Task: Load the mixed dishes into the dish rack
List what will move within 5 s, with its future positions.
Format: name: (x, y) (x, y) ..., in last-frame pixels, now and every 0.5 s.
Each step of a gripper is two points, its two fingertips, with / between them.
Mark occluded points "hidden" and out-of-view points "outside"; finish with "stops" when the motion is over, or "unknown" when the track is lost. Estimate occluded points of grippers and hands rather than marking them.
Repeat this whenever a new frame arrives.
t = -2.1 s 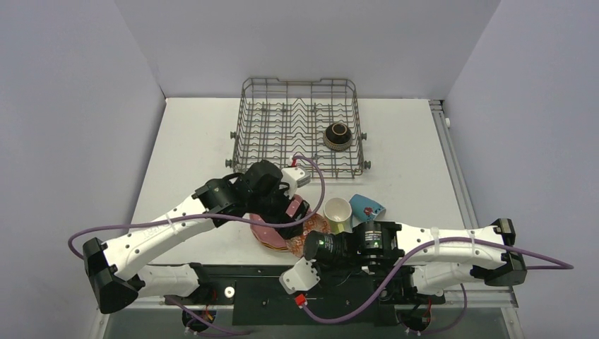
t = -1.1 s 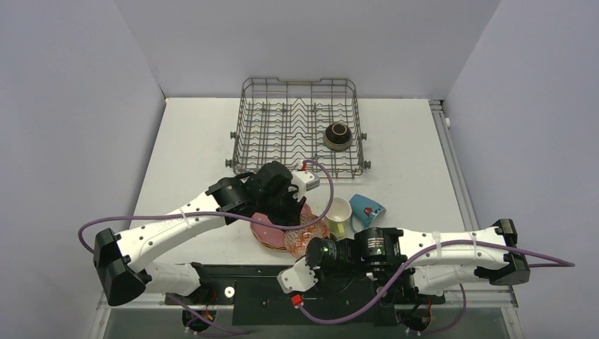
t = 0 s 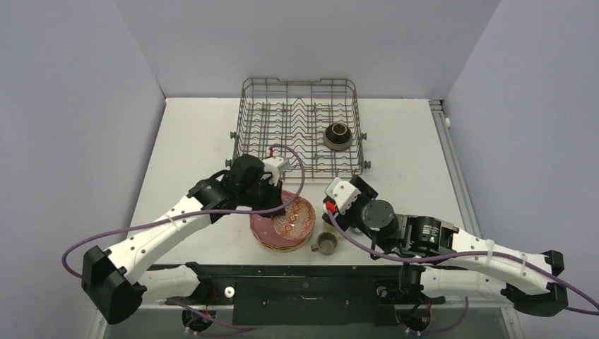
patterned bowl, orange inside and blue outside: (293, 218) (282, 201) (283, 195) (284, 190) (284, 187) (284, 186) (284, 186) (285, 187) (288, 191) (292, 188) (303, 204)
robot's left gripper: (285, 212)/(285, 212) (274, 199)/(274, 199) (277, 194)/(277, 194) (279, 189)/(279, 189) (281, 185)/(281, 185) (280, 184)/(280, 184) (280, 184)/(280, 184) (279, 183)/(282, 183) (279, 183)/(284, 183) (277, 184)/(285, 184) (271, 180)/(282, 180)
robot's right gripper: (330, 202)/(345, 185) (332, 173)/(355, 168) (313, 176)/(334, 176) (296, 186)/(313, 185) (288, 187)/(305, 188) (288, 185)/(301, 188) (289, 187)/(298, 190) (290, 187)/(299, 190) (296, 187)/(306, 189) (299, 182)/(309, 185) (314, 167)/(314, 167)

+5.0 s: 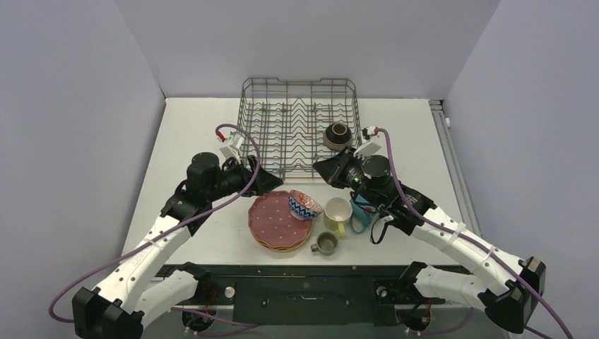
patterned bowl, orange inside and blue outside: (304, 205) (299, 212) (299, 208) (300, 207) (300, 207) (300, 207) (299, 209) (296, 207) (292, 201) (290, 196) (288, 191)
robot's left gripper: (270, 180)/(281, 180) (264, 183)/(277, 182) (261, 190)/(275, 188) (269, 199)/(286, 200) (272, 203)/(288, 205) (279, 207)/(290, 209) (284, 209)/(284, 209) (282, 204)/(282, 204) (279, 199)/(279, 199) (282, 196)/(282, 196) (280, 189)/(280, 189)
robot's right gripper: (315, 164)/(315, 164) (315, 163)/(315, 163) (316, 171)/(321, 172) (318, 181)/(329, 181) (320, 183)/(340, 182) (328, 187)/(347, 186) (330, 189)/(349, 189) (328, 190)/(347, 189) (317, 192)/(337, 191) (307, 191)/(324, 192) (295, 194)/(311, 195)

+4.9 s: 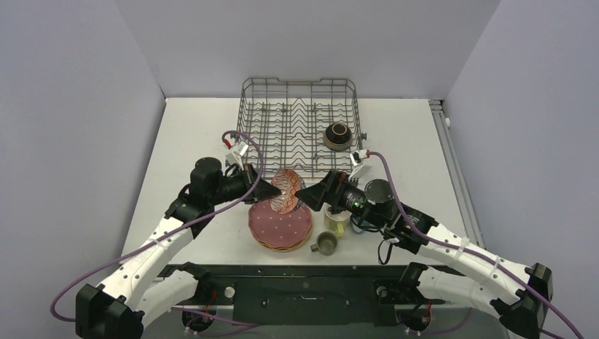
patterned bowl, orange inside and blue outside: (288, 191) (287, 190) (286, 190) (286, 190) (286, 189) (286, 190) (289, 191) (300, 183) (321, 160) (336, 145) (339, 148)
robot's left gripper: (280, 190)/(280, 190) (280, 189)/(280, 189) (280, 188)/(280, 188) (279, 187)/(279, 187) (280, 187)/(280, 187) (279, 187)/(281, 187) (278, 187)/(282, 187) (267, 186)/(275, 185) (260, 189)/(270, 188) (254, 195)/(265, 197) (254, 197)/(265, 199)
robot's right gripper: (297, 193)/(313, 194) (288, 194)/(301, 196) (290, 192)/(299, 196) (291, 191)/(299, 194) (291, 191)/(299, 194) (292, 191)/(300, 194) (293, 191)/(302, 194) (300, 185)/(311, 190) (319, 155)/(333, 160) (325, 140)/(343, 143) (332, 144)/(349, 143)

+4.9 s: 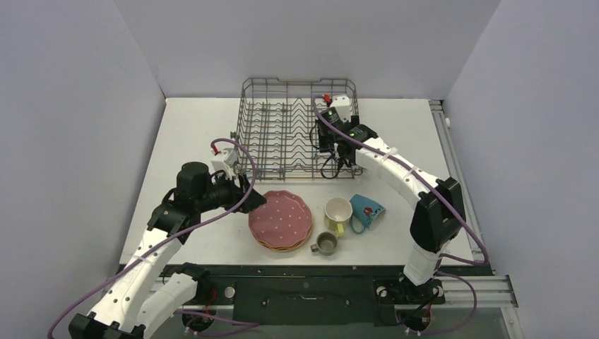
patterned bowl, orange inside and blue outside: (339, 147) (338, 153) (337, 158) stops
robot's right gripper: (331, 143)/(349, 142) (330, 146)/(346, 143) (333, 155)/(348, 150) (333, 156)/(347, 151) (330, 157)/(346, 150) (326, 158)/(345, 150) (330, 147)/(353, 144) (340, 166)/(362, 164) (342, 194)/(360, 192) (341, 206)/(354, 204) (343, 211)/(351, 210)

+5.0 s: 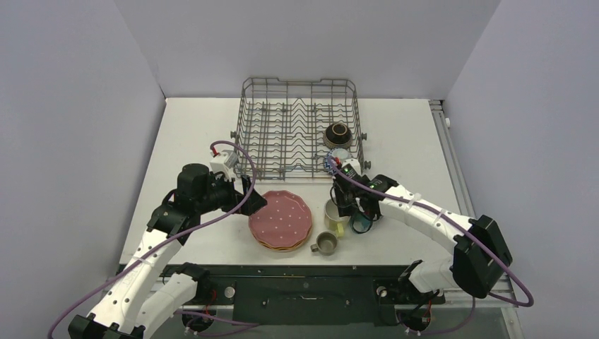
yellow mug: (337, 214) (335, 214) (339, 198) (327, 187) (305, 178) (279, 181) (265, 181) (261, 182) (264, 185) (264, 185) (260, 181)
robot's left gripper: (245, 197)/(266, 201) (245, 197)/(266, 201) (247, 197)/(267, 201) (259, 193)/(274, 197) (267, 187)/(272, 190) (269, 180)/(266, 185) (268, 182)/(262, 189) (267, 184)/(263, 192) (267, 182)/(264, 192) (266, 182)/(264, 191) (262, 174)/(258, 185)
robot's right gripper: (343, 211)/(350, 210) (346, 210)/(347, 210) (352, 196)/(353, 196) (340, 183)/(341, 183) (313, 171)/(314, 171) (286, 177)/(287, 177) (271, 174)/(271, 174) (269, 176)/(269, 176) (274, 179)/(274, 179) (275, 180)/(275, 180) (268, 177)/(268, 177)

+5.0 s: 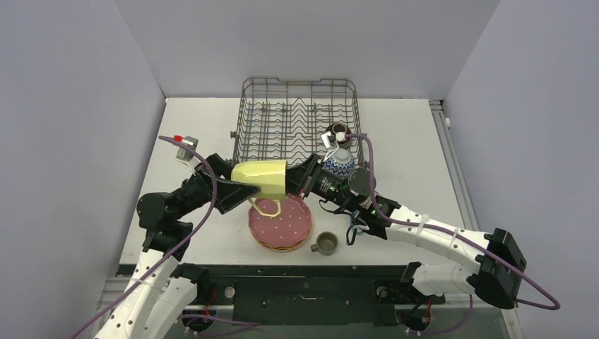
yellow mug: (259, 181) (256, 181) (256, 181) (258, 182) (260, 174) (265, 156) (268, 123) (268, 113) (267, 112) (266, 114) (265, 118)
robot's left gripper: (261, 174)/(258, 184) (260, 171)/(257, 182) (259, 172)/(257, 180) (260, 173)/(258, 182) (260, 168)/(263, 175) (257, 150)/(268, 153) (254, 119)/(270, 118) (253, 105)/(271, 103) (255, 98)/(273, 96) (253, 110)/(271, 110) (251, 109)/(269, 112)
robot's right gripper: (268, 176)/(268, 176) (264, 175)/(265, 175) (264, 175)/(264, 175) (266, 173)/(267, 174) (291, 172)/(293, 173) (318, 175)/(322, 175) (328, 184)/(336, 183) (336, 189)/(345, 187) stops

